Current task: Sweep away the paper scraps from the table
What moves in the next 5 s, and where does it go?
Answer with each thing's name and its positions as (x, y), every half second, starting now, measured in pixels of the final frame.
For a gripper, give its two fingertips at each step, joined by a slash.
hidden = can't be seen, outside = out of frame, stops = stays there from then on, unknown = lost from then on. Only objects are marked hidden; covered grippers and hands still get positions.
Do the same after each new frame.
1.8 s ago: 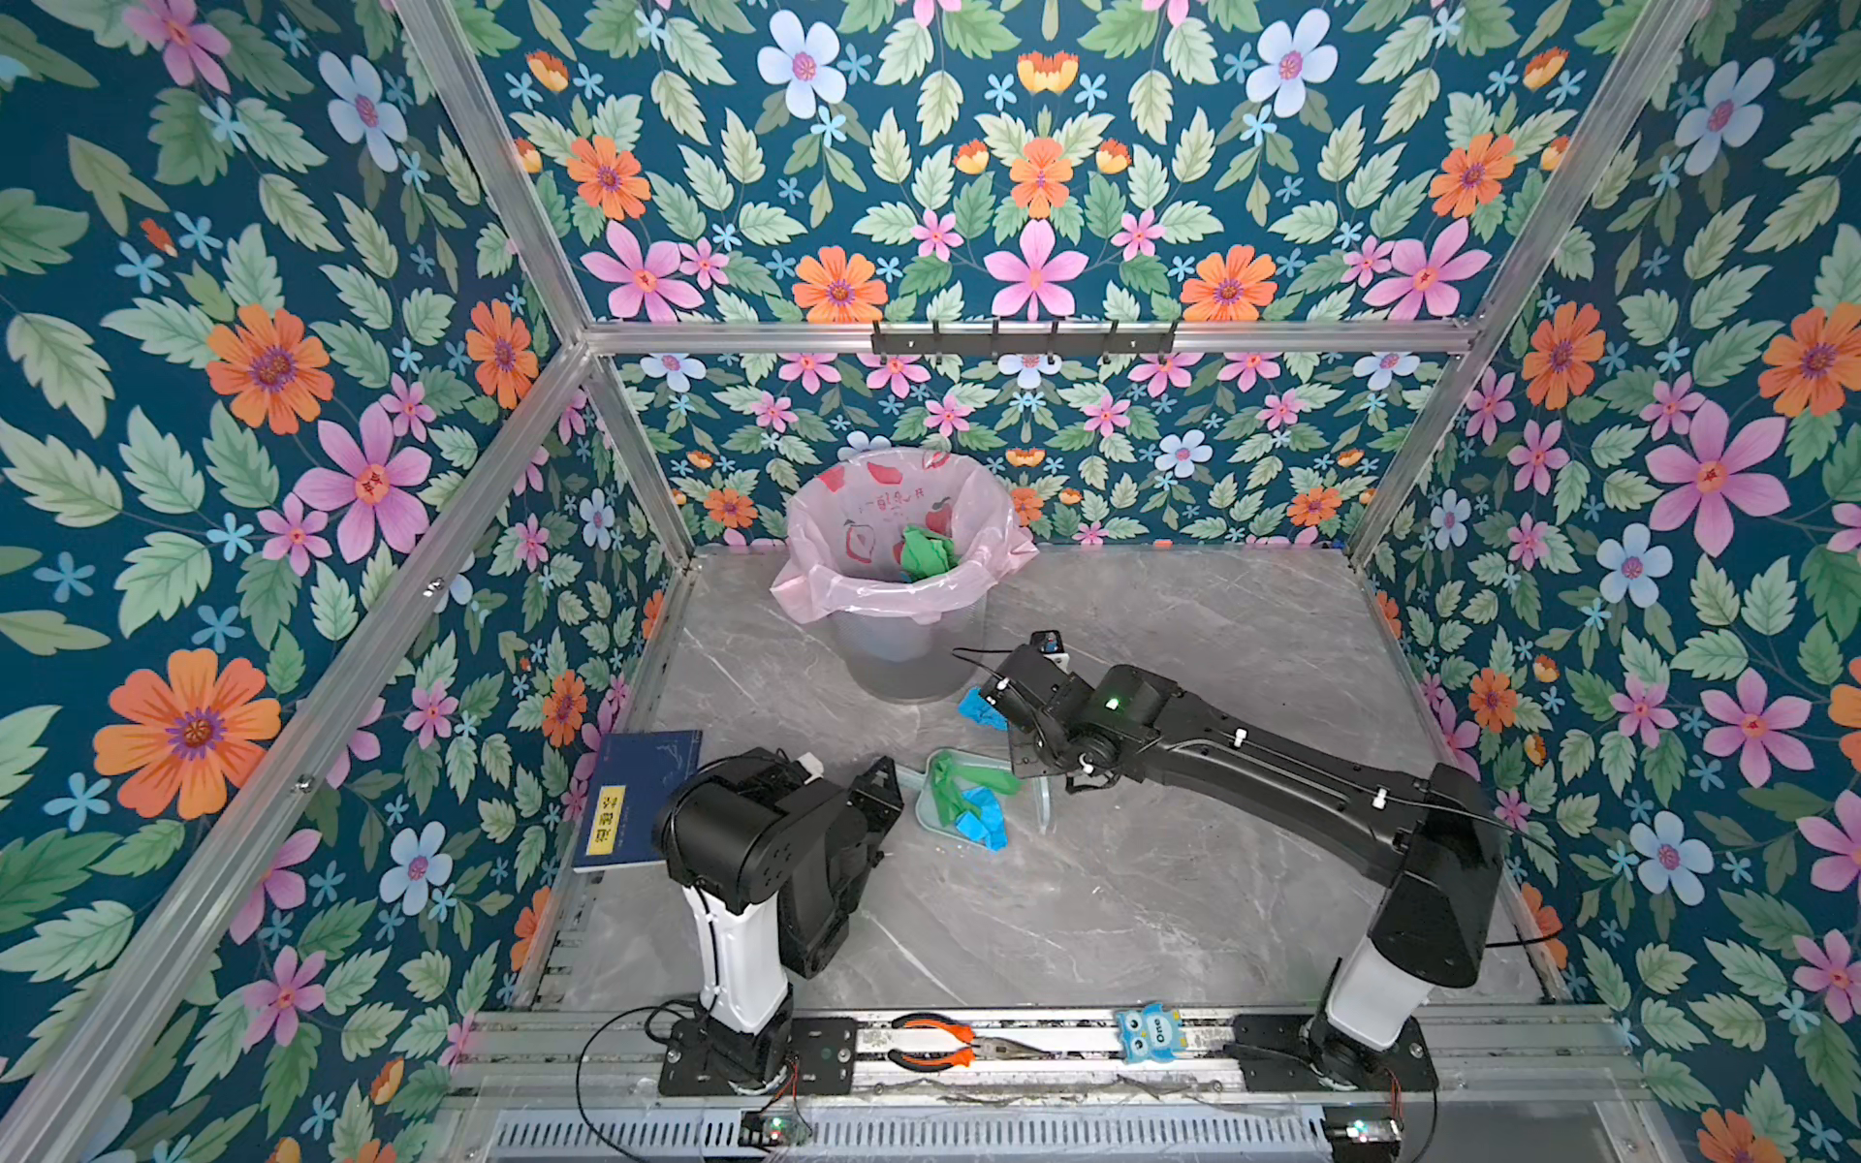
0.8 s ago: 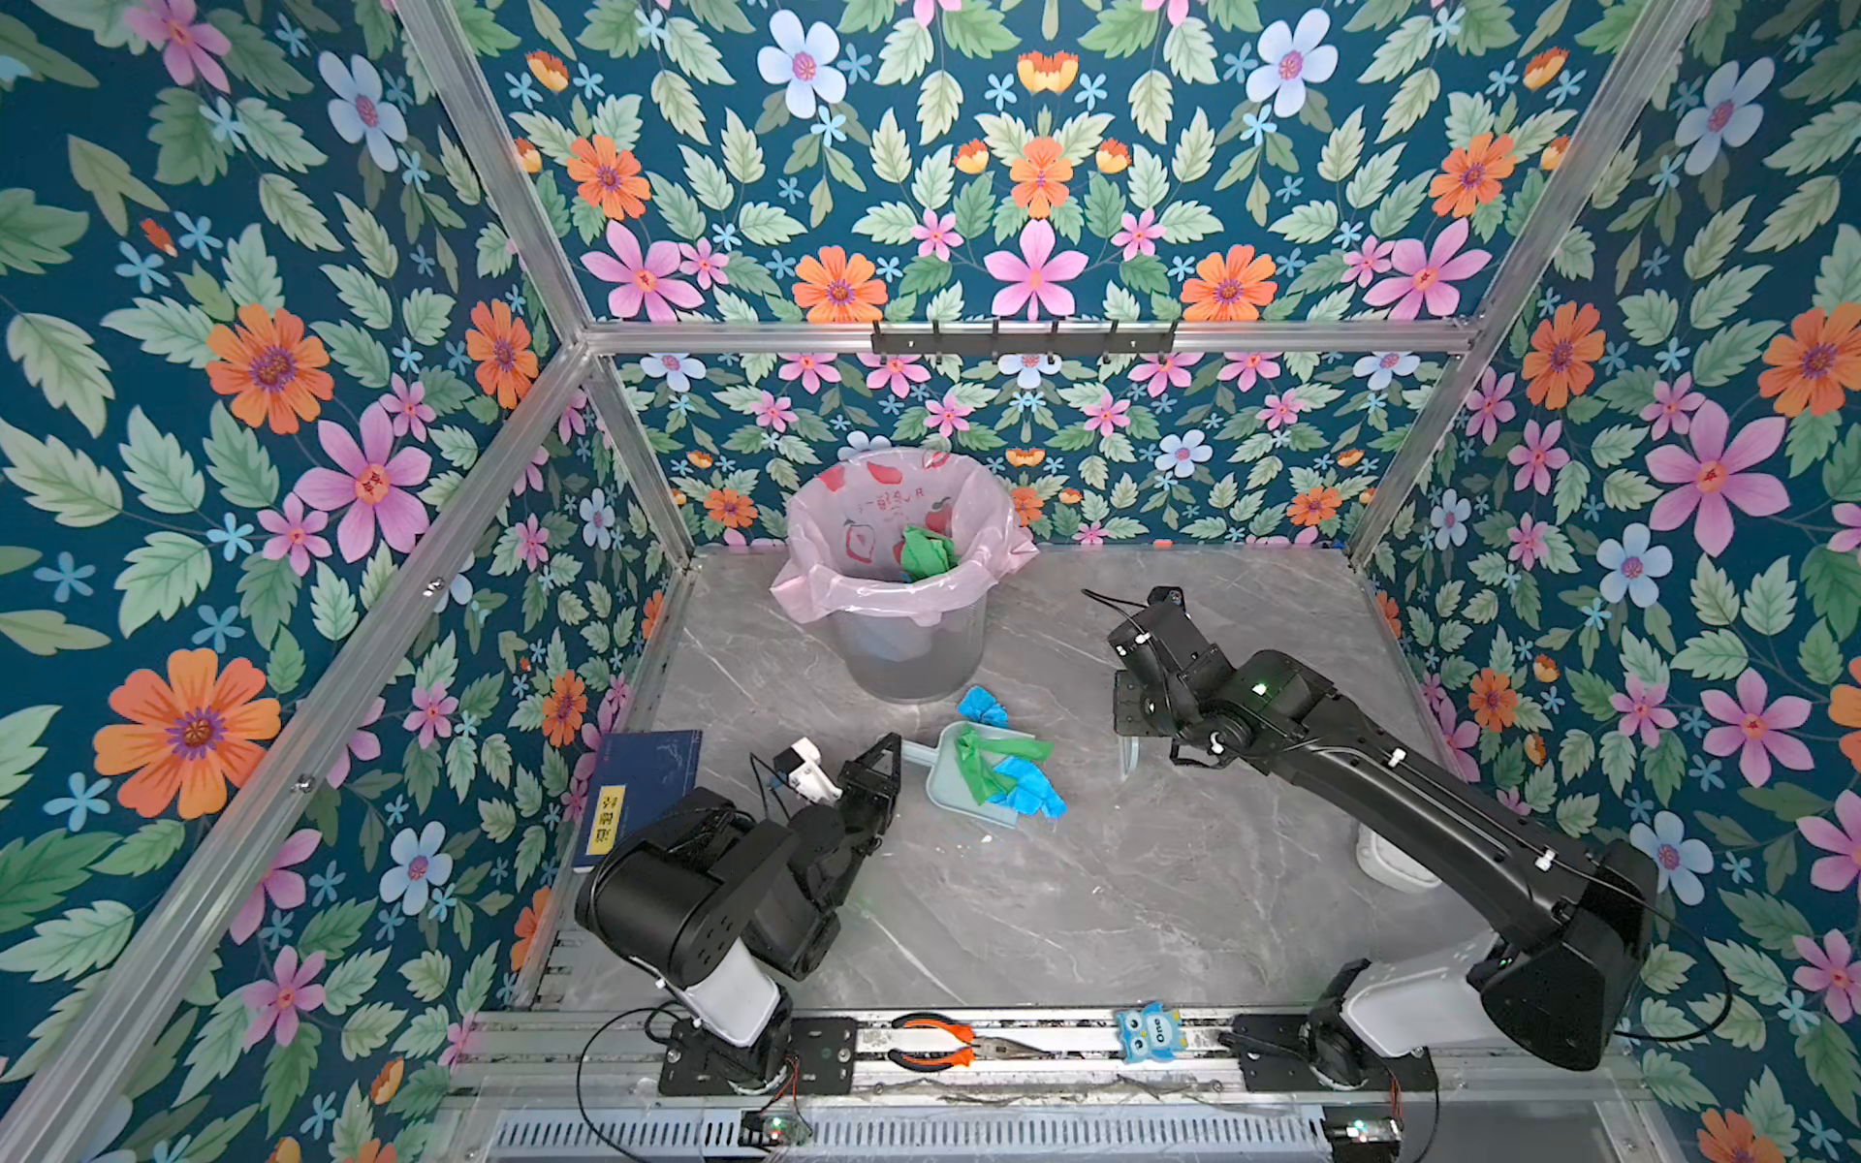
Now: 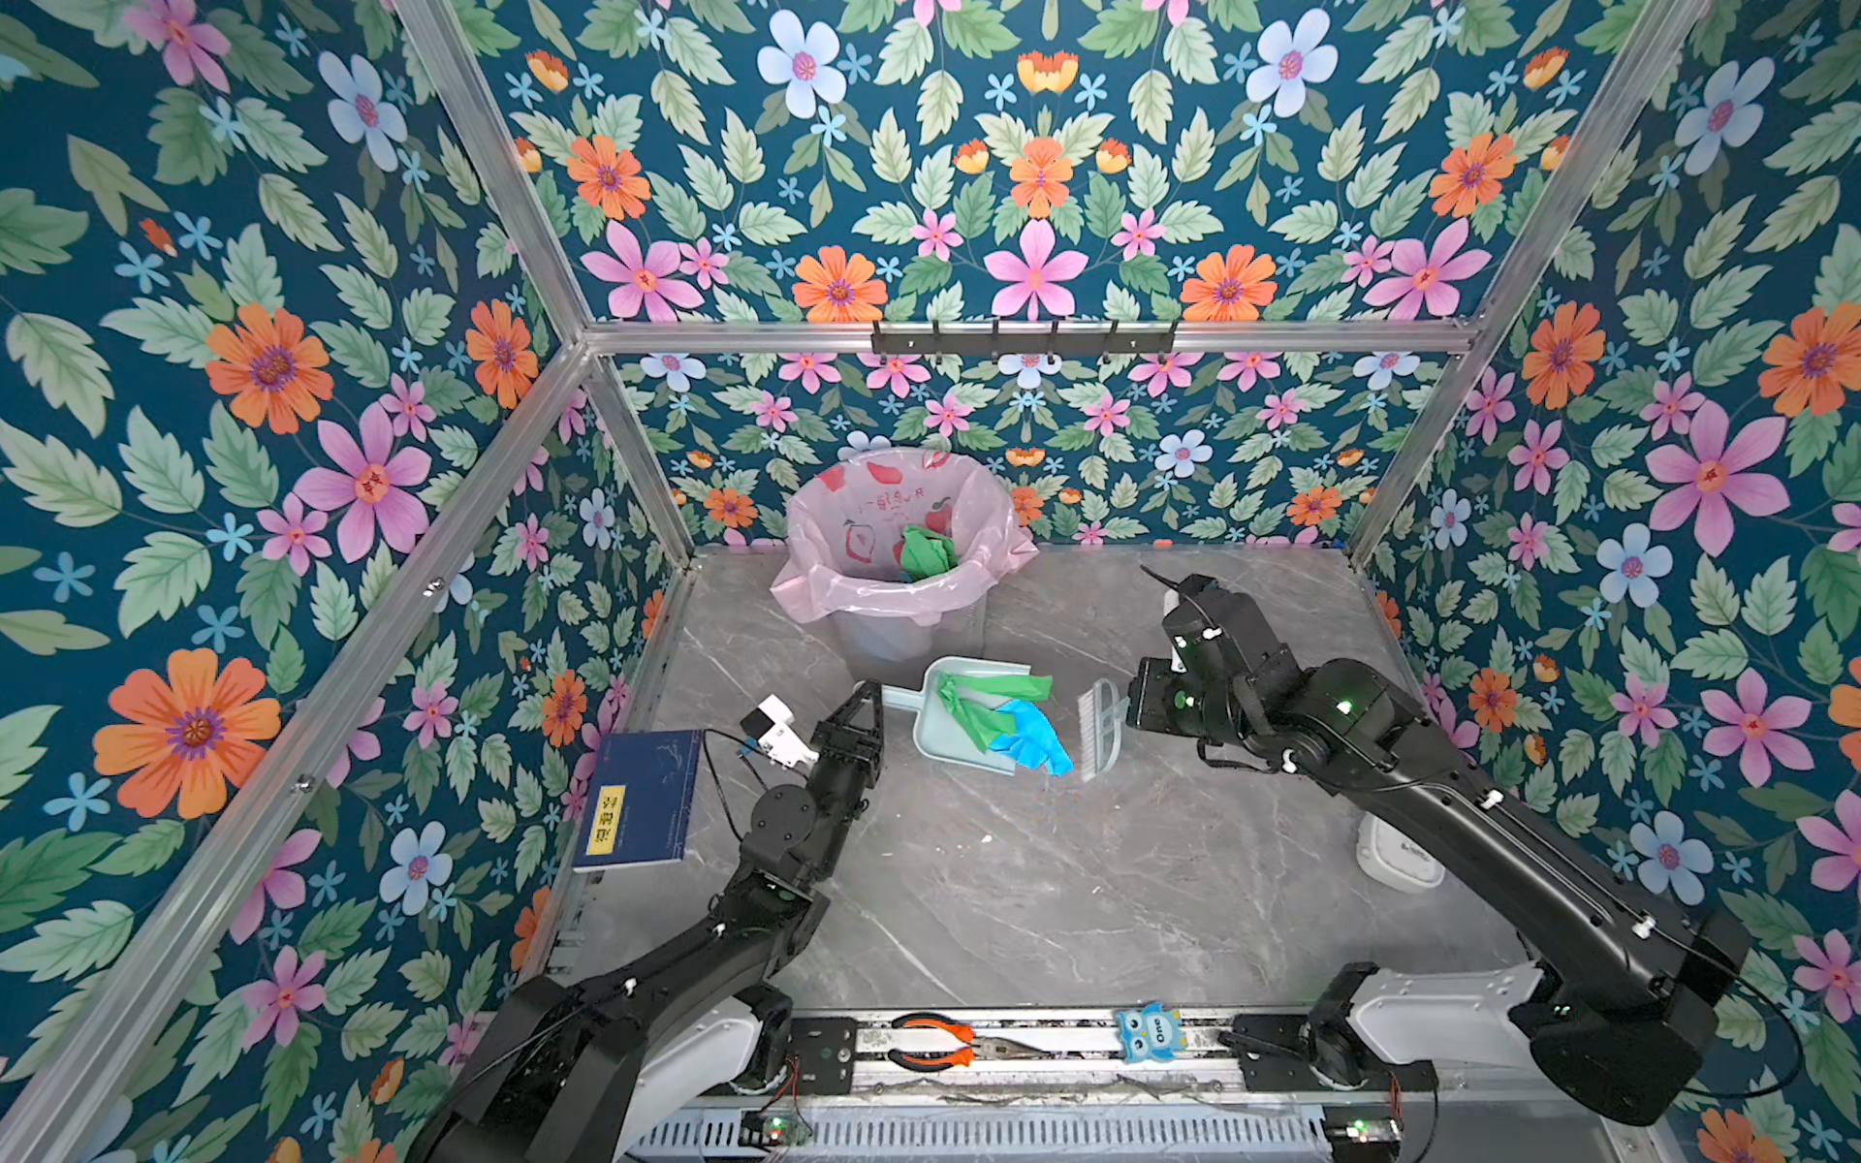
pale blue dustpan: (968, 715) (968, 715) (969, 714) (972, 706) (972, 702) (962, 686) (939, 647) (899, 586) (866, 529) stops
small hand brush: (1105, 724) (1129, 721) (1136, 722) (1079, 726) (1052, 688) (1099, 686) (1163, 686) (1175, 671) (1178, 660) (1166, 652) (1158, 655)
green paper scrap: (986, 704) (986, 705) (987, 705) (989, 699) (978, 691) (967, 680) (945, 643) (904, 582) (866, 523) (879, 521) (904, 527)
large blue paper scrap: (1032, 739) (1034, 742) (1038, 743) (1039, 734) (1005, 726) (998, 715) (983, 675) (949, 611) (916, 550) stops
robot's left gripper: (877, 686)/(877, 684) (878, 701)/(879, 698) (881, 687)/(881, 684) (885, 686)/(884, 683) (885, 685)/(884, 682) (872, 674)/(871, 671) (857, 637)/(856, 634) (806, 581)/(805, 577) (777, 519)/(777, 514) (778, 483)/(780, 478) (820, 460)/(825, 456)
robot's right gripper: (1133, 690)/(1134, 691) (1136, 669)/(1137, 670) (1182, 697)/(1183, 697) (1107, 684)/(1108, 684) (1068, 650)/(1069, 650) (1140, 647)/(1141, 647) (1203, 656)/(1204, 656) (1205, 642)/(1206, 642) (1212, 628)/(1213, 628) (1201, 621)/(1202, 621) (1192, 626)/(1193, 626)

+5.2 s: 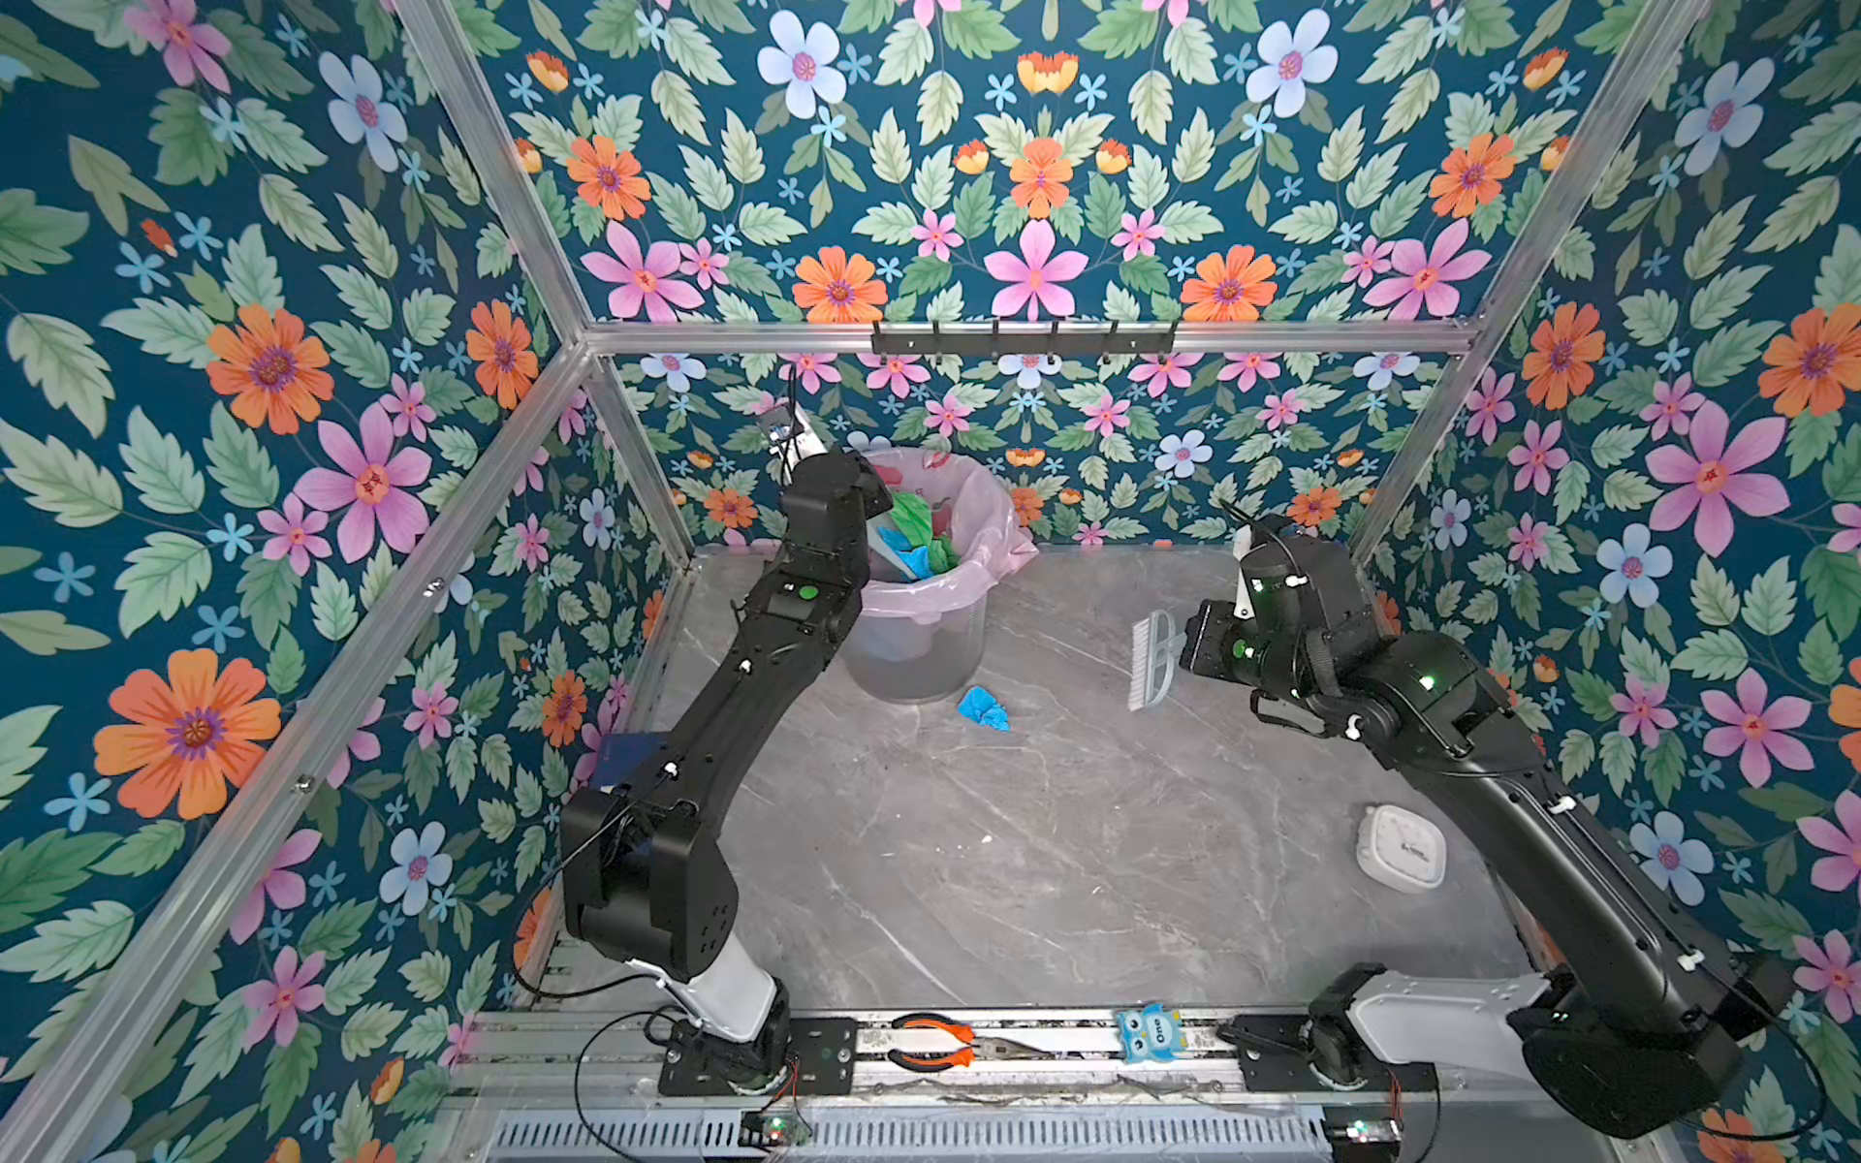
pale blue dustpan: (878, 541) (859, 528) (845, 525) (863, 612) (891, 704) (905, 751) stops
small hand brush: (1157, 657) (1157, 647) (1157, 643) (1159, 643) (1139, 656) (1104, 676) (1074, 683) (1048, 694) (1022, 705) (997, 718) (961, 736)
small blue paper scrap: (983, 707) (983, 707) (983, 707) (983, 707) (983, 707) (983, 707) (982, 707) (979, 712) (976, 716) (970, 730) (946, 752)
robot's left gripper: (831, 451)/(837, 449) (813, 424)/(819, 421) (770, 427)/(777, 424) (782, 579)/(787, 576) (820, 672)/(823, 669) (826, 726)/(828, 723) (822, 735)/(825, 732) (827, 740)/(829, 737) stops
robot's right gripper: (1191, 626)/(1192, 627) (1190, 624)/(1191, 625) (1195, 611)/(1196, 611) (1193, 624)/(1194, 624) (1175, 634)/(1176, 634) (1117, 638)/(1118, 638) (1074, 643)/(1075, 643) (1043, 645)/(1044, 645) (1010, 658)/(1011, 658) (990, 684)/(990, 683) (957, 694)/(958, 693)

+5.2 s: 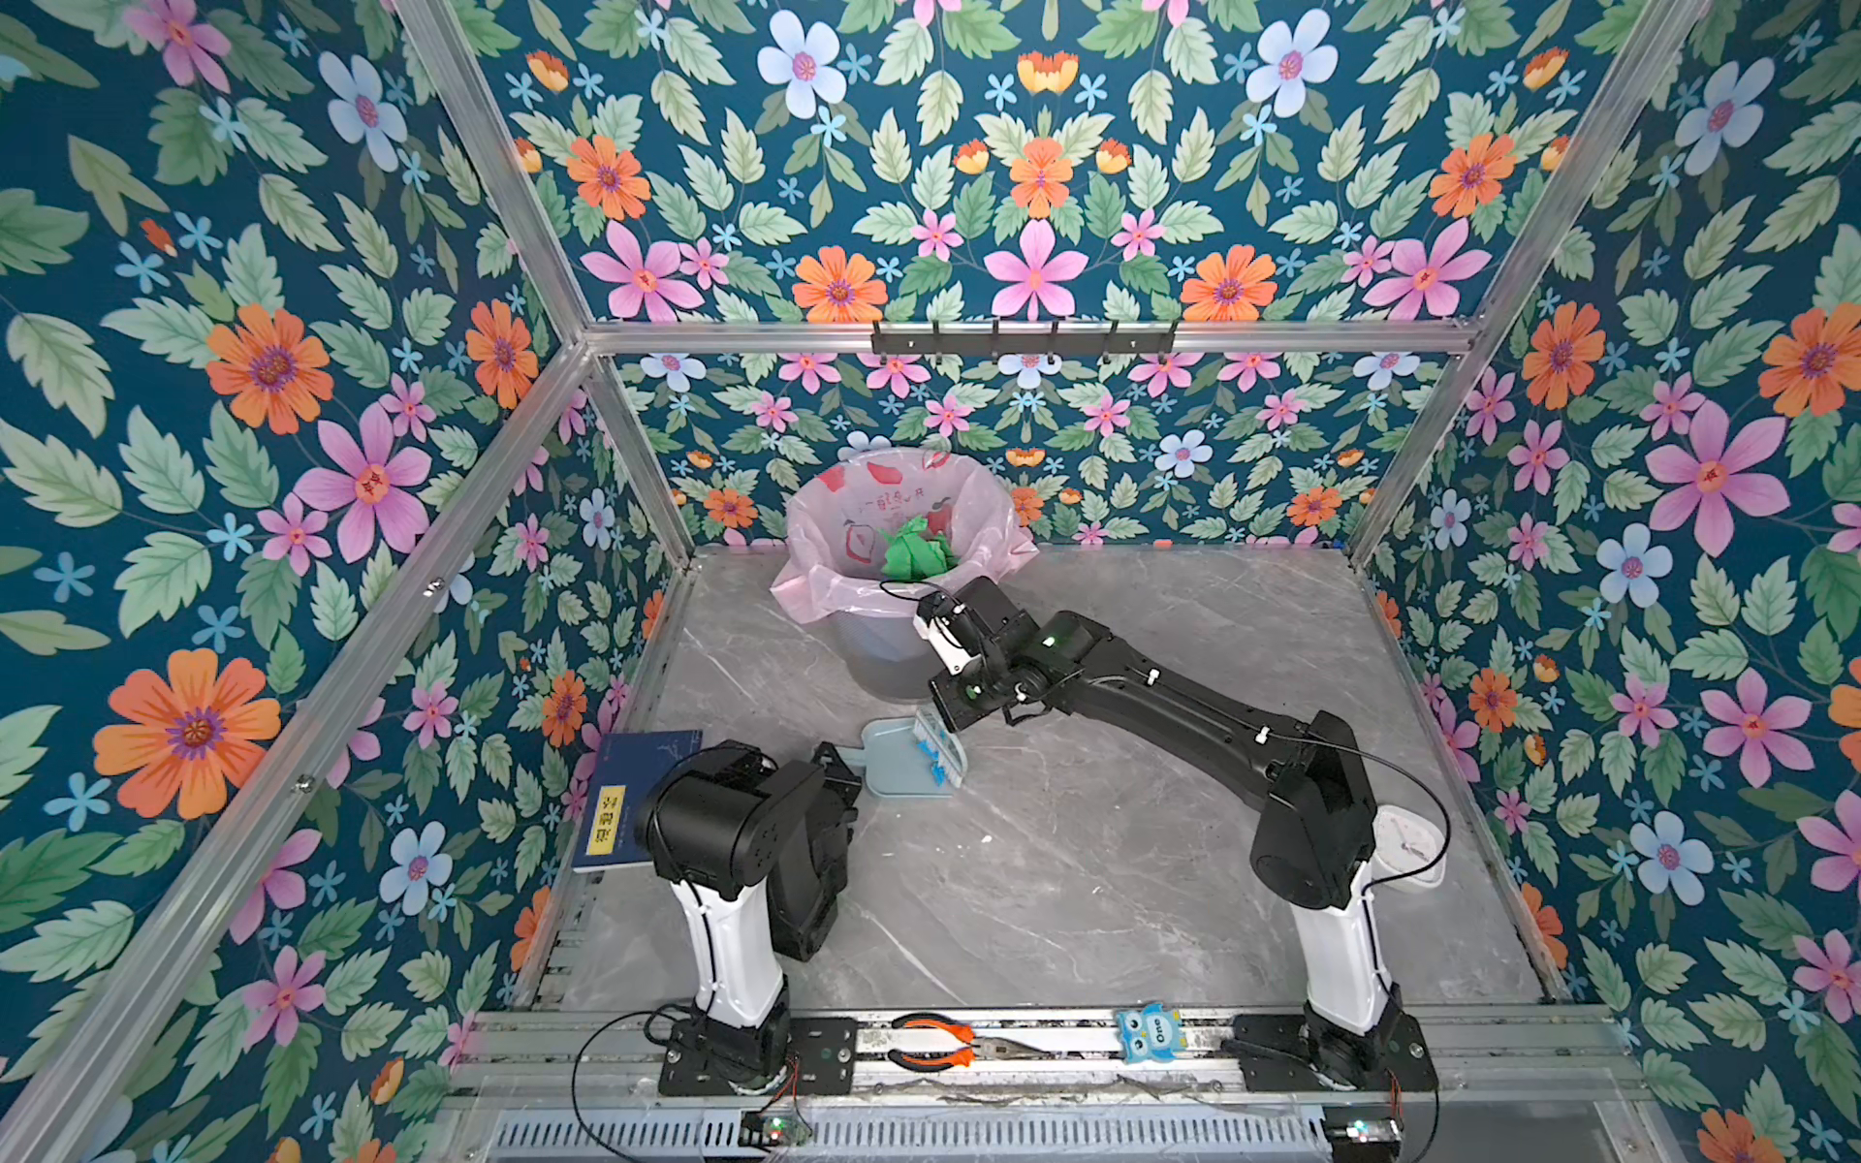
pale blue dustpan: (896, 756) (907, 756) (916, 740) (924, 725) (930, 714) (930, 718) (930, 718) (930, 715) (926, 694) (905, 641) (891, 590)
small hand brush: (942, 744) (939, 733) (998, 719) (1058, 706) (1106, 695) (1108, 698) (1108, 698) (1108, 697) stops
small blue paper scrap: (933, 759) (922, 762) (932, 743) (942, 724) (951, 711) (951, 718) (951, 718) (950, 715) (946, 695) (922, 649) (907, 596)
robot's left gripper: (825, 750)/(827, 746) (837, 746)/(839, 742) (849, 735)/(850, 731) (848, 716)/(848, 712) (847, 698)/(847, 696) (847, 707)/(847, 704) (846, 708)/(846, 705) (846, 709)/(846, 706) (839, 682)/(838, 680) (817, 635)/(817, 631) (805, 588)/(805, 583)
robot's right gripper: (944, 700)/(945, 699) (942, 691)/(943, 691) (1001, 698)/(1002, 698) (1105, 667)/(1106, 667) (1123, 667)/(1124, 667) stops

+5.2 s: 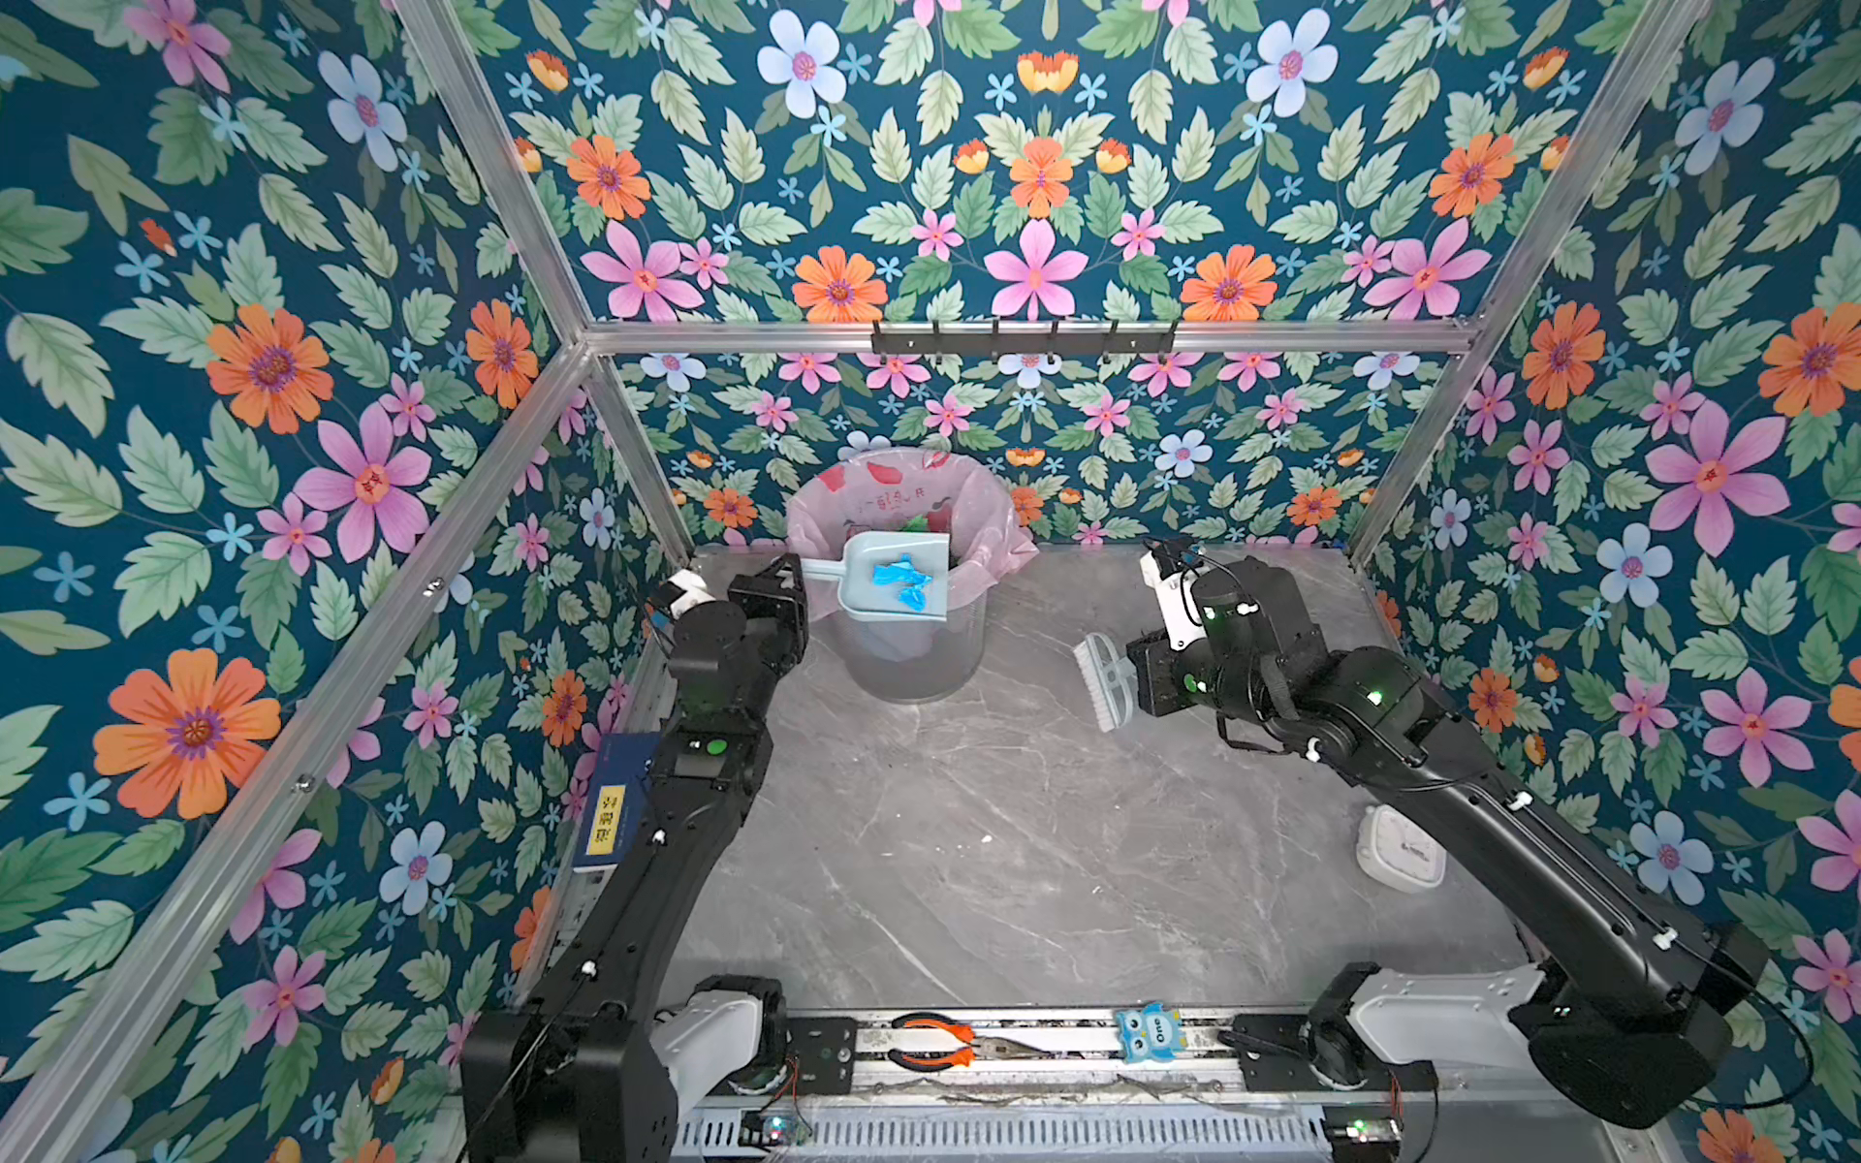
pale blue dustpan: (887, 573) (868, 521) (869, 532) (863, 521) (842, 482) (872, 608) (904, 730) (921, 767) stops
small hand brush: (1111, 680) (1119, 661) (1126, 666) (1132, 664) (1151, 656) (1140, 676) (1132, 695) (1118, 702) (1108, 750) stops
small blue paper scrap: (901, 579) (885, 521) (900, 535) (907, 557) (887, 567) stops
robot's left gripper: (797, 562)/(796, 557) (784, 480)/(786, 475) (812, 476)/(817, 472) (814, 435)/(820, 432) (777, 396)/(784, 393) (792, 579)/(797, 576) (835, 687)/(839, 684) (847, 733)/(850, 730) (860, 737)/(863, 734) (878, 756)/(880, 753) (848, 766)/(850, 762)
robot's right gripper: (1131, 650)/(1132, 650) (1137, 634)/(1138, 634) (1147, 636)/(1148, 636) (1152, 638)/(1153, 638) (1184, 627)/(1185, 627) (1180, 639)/(1180, 639) (1172, 657)/(1172, 658) (1166, 664)/(1166, 664) (1158, 719)/(1158, 719) (1155, 735)/(1155, 735) (1144, 727)/(1145, 727)

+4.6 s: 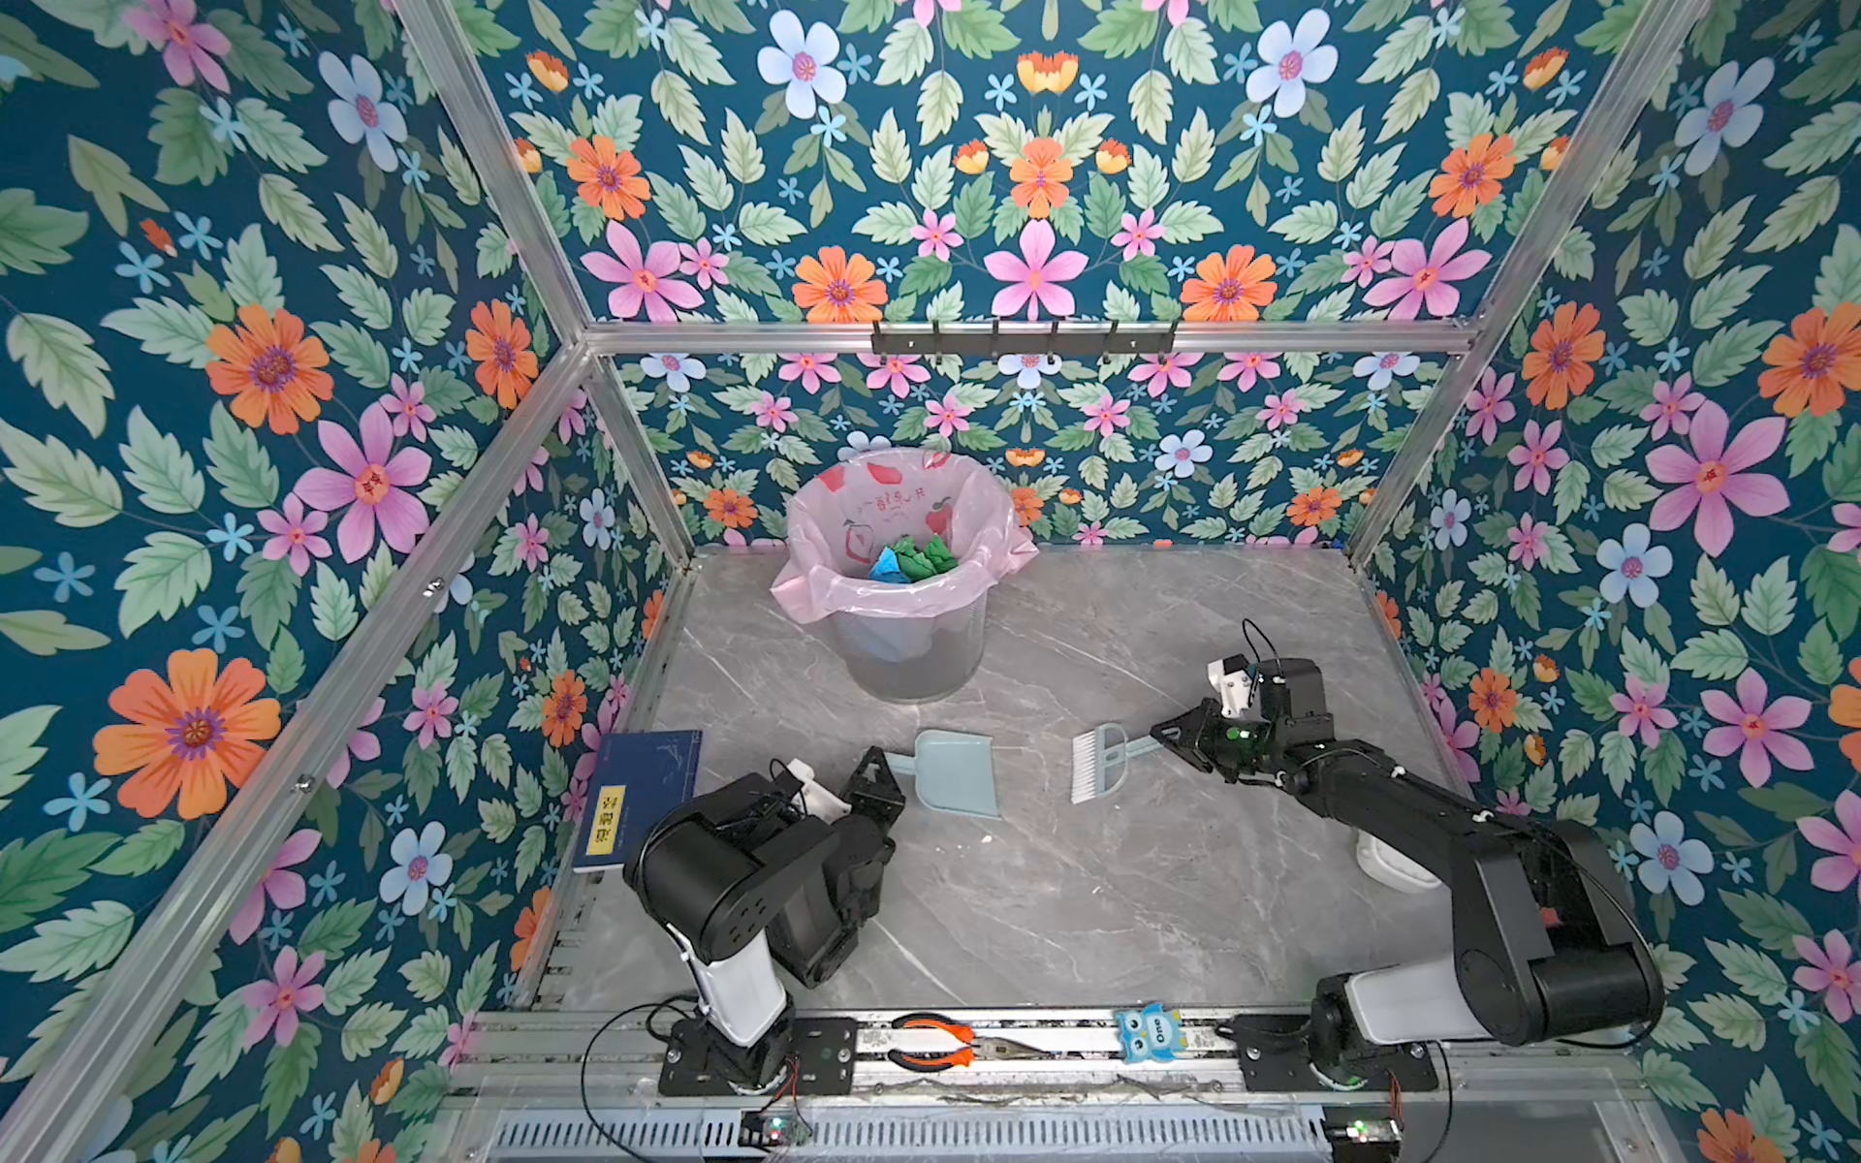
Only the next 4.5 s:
robot's left gripper: (873, 754)/(875, 751) (848, 766)/(850, 763) (843, 775)/(853, 759) (842, 778)/(859, 754) (806, 796)/(831, 764) (772, 733)/(827, 702) (754, 718)/(809, 689) (713, 741)/(786, 711) (685, 737)/(757, 708) (712, 718)/(783, 700)
robot's right gripper: (1153, 732)/(1154, 732) (1143, 726)/(1144, 727) (1146, 741)/(1160, 757) (1162, 736)/(1187, 762) (1199, 699)/(1235, 723) (1213, 674)/(1269, 698) (1208, 689)/(1265, 712) (1189, 708)/(1255, 725) (1244, 692)/(1317, 707) (1255, 737)/(1325, 751)

